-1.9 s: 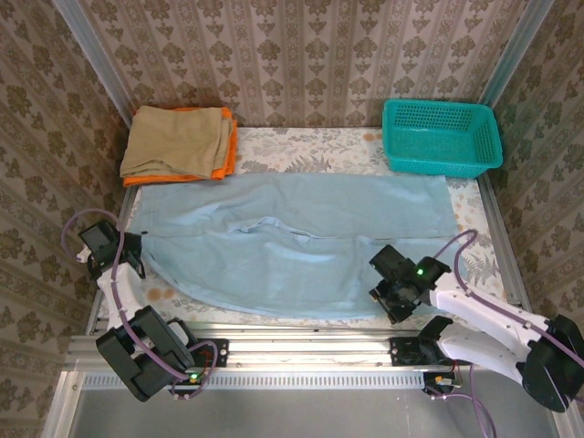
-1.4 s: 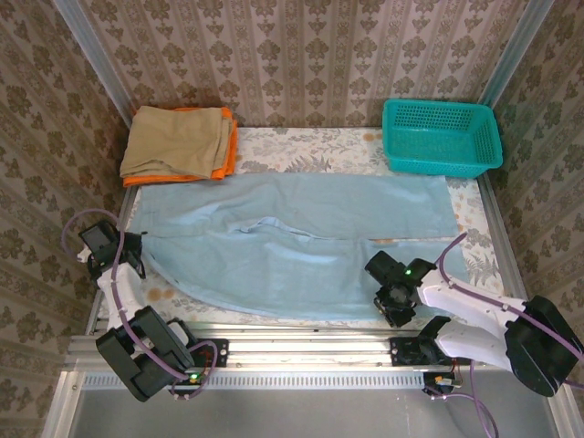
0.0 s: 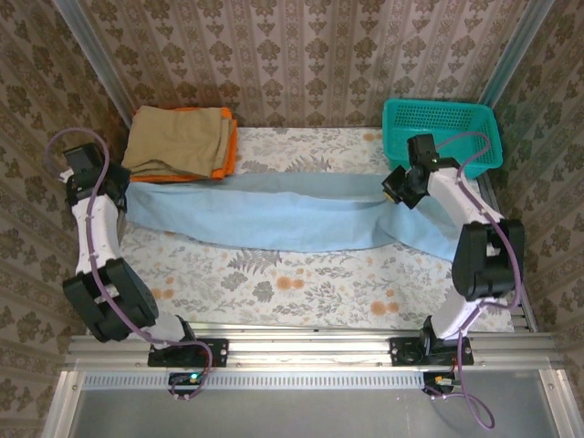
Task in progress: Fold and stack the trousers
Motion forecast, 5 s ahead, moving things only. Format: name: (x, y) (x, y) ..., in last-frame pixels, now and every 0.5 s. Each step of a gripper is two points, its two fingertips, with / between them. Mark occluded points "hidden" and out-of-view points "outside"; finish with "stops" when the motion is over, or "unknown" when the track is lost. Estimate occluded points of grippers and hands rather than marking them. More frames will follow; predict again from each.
light blue trousers: (294, 215) (292, 209) (293, 207) (293, 207) (296, 212) (306, 230) (313, 245) stops
robot's left gripper: (119, 180)/(120, 179) (128, 172)/(128, 172) (136, 170)/(143, 160) (167, 182)/(179, 170) (189, 210)/(196, 202) (193, 245)/(196, 240) (183, 243)/(188, 236) (185, 234)/(190, 228) (188, 233)/(192, 227) (190, 232)/(195, 226) (192, 238)/(196, 232)
robot's right gripper: (389, 194)/(389, 194) (378, 176)/(379, 177) (377, 168)/(385, 176) (331, 182)/(338, 186) (319, 213)/(319, 213) (341, 243)/(341, 243) (361, 210)/(366, 213) (377, 227)/(378, 228) (378, 194)/(379, 194) (403, 209)/(404, 209) (400, 210)/(401, 210)

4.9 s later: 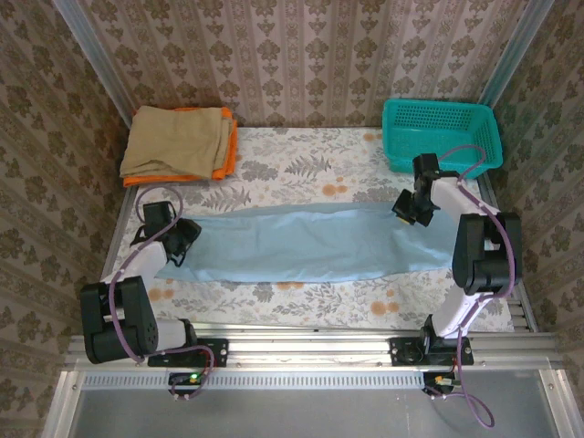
light blue trousers: (313, 245) (313, 245) (313, 245) (311, 242) (301, 232) (291, 238) (284, 238) (272, 235) (254, 230) (252, 230) (263, 233)
robot's left gripper: (192, 235)/(196, 229) (192, 240)/(196, 234) (208, 216)/(214, 211) (219, 229)/(224, 224) (202, 215)/(207, 209) (174, 209)/(180, 200) (268, 231)/(279, 228) (233, 224)/(243, 219) (222, 224)/(232, 219) stops
robot's right gripper: (402, 218)/(403, 218) (397, 197)/(397, 198) (410, 190)/(411, 190) (401, 230)/(405, 233) (399, 222)/(404, 226) (373, 235)/(380, 239) (387, 219)/(394, 223) (387, 218)/(396, 223) (389, 207)/(405, 213) (393, 219)/(394, 220) (419, 224)/(420, 224)

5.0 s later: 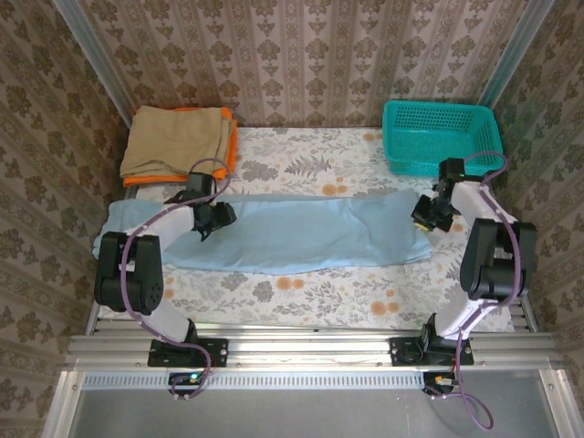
light blue trousers: (263, 233) (272, 232) (251, 234) (233, 234) (227, 234) (224, 234) (224, 234) (224, 234) (224, 234) (278, 232) (301, 229)
robot's left gripper: (220, 222)/(231, 217) (212, 224)/(228, 217) (202, 237)/(220, 228) (198, 244)/(215, 234) (198, 246)/(215, 235) (189, 242)/(208, 228) (211, 238)/(231, 230) (213, 244)/(233, 236) (207, 243)/(226, 234) (205, 238)/(224, 229) (203, 230)/(221, 220)
robot's right gripper: (419, 224)/(419, 224) (437, 210)/(438, 211) (369, 191)/(369, 191) (281, 194)/(282, 194) (253, 206)/(253, 206) (234, 210)/(250, 213) (315, 207)/(332, 212) (320, 231)/(335, 236) (325, 238)/(326, 238) (380, 231)/(380, 231) (401, 218)/(402, 218)

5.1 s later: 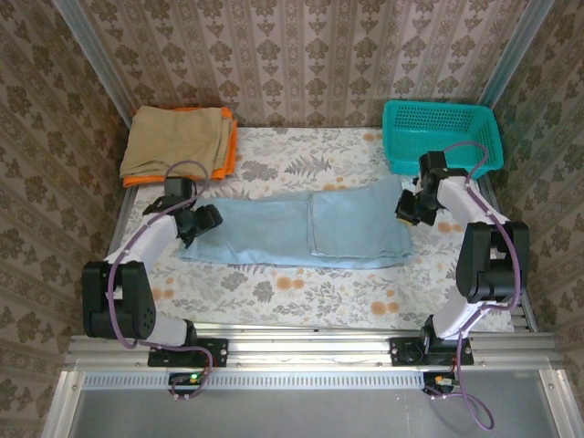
light blue trousers: (303, 228) (329, 224) (319, 224) (295, 225) (280, 226) (277, 226) (278, 226) (279, 226) (278, 226) (270, 223) (266, 222)
robot's left gripper: (196, 230)/(216, 220) (189, 237)/(208, 227) (207, 244)/(225, 235) (208, 245)/(226, 236) (208, 245)/(225, 236) (207, 245)/(223, 235) (179, 232)/(198, 217) (216, 241)/(233, 233) (239, 228)/(240, 228) (228, 215)/(229, 215) (217, 232)/(219, 231)
robot's right gripper: (401, 219)/(402, 219) (426, 201)/(427, 202) (369, 186)/(369, 186) (280, 188)/(281, 188) (240, 207)/(241, 206) (222, 223)/(229, 224) (223, 208)/(238, 212) (317, 205)/(330, 211) (330, 218)/(344, 224) (329, 217)/(343, 223) (312, 239)/(328, 241)

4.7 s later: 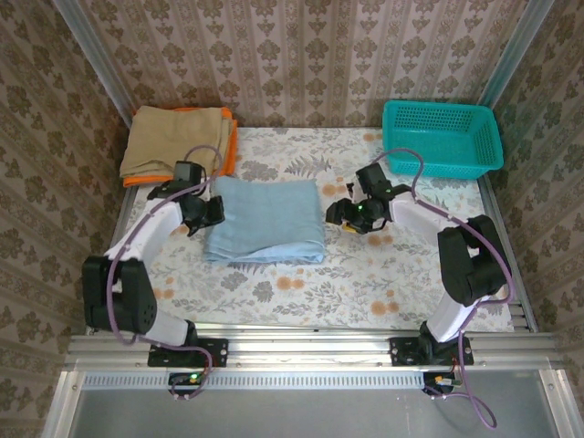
light blue trousers: (266, 222) (265, 223) (265, 224) (267, 224) (280, 228) (298, 240) stops
robot's left gripper: (220, 218)/(221, 218) (210, 232)/(219, 229) (210, 227)/(230, 222) (230, 262)/(247, 256) (239, 253)/(247, 250) (255, 227)/(263, 224) (234, 210)/(253, 208) (249, 269)/(264, 269) (238, 227)/(247, 224) (211, 205)/(232, 197) (169, 194)/(179, 171)
robot's right gripper: (328, 221)/(343, 226) (309, 253)/(326, 254) (311, 252)/(328, 252) (305, 194)/(308, 194) (319, 219)/(319, 219) (318, 279)/(319, 279) (311, 235)/(313, 235) (321, 212)/(322, 212) (334, 241)/(335, 241) (325, 228)/(330, 229) (322, 220)/(329, 222)

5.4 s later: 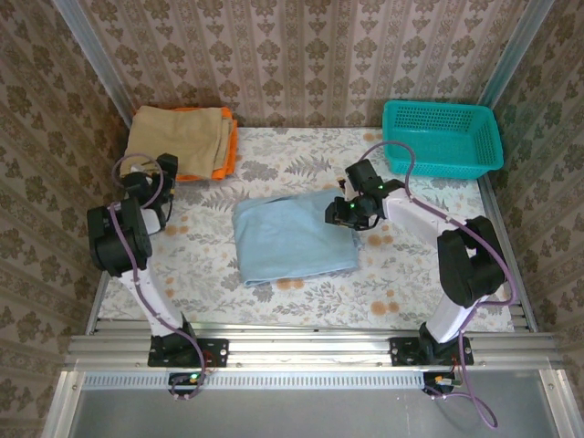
light blue trousers: (296, 238) (296, 238) (296, 238) (296, 238) (296, 238) (301, 241) (301, 241) (305, 241) (285, 222) (259, 198) (233, 174)
folded khaki trousers: (177, 142) (177, 142) (178, 141) (189, 158) (200, 175) (205, 179) stops
folded orange trousers: (181, 147) (181, 147) (182, 145) (193, 161) (205, 177) (209, 182) stops
robot's left gripper: (172, 179)/(175, 157) (176, 181)/(177, 161) (179, 169)/(181, 161) (181, 174)/(183, 172) (204, 204)/(206, 201) (213, 225)/(228, 203) (232, 246)/(256, 235) (248, 243)/(248, 243) (270, 227)/(271, 227) (259, 199)/(259, 199) (181, 157)/(181, 157)
robot's right gripper: (328, 220)/(337, 222) (332, 217)/(341, 220) (333, 218)/(343, 221) (336, 215)/(346, 218) (342, 215)/(352, 218) (345, 216)/(363, 220) (345, 231)/(364, 234) (348, 234)/(349, 234) (362, 223)/(363, 223) (366, 211)/(367, 211) (295, 170)/(295, 170)

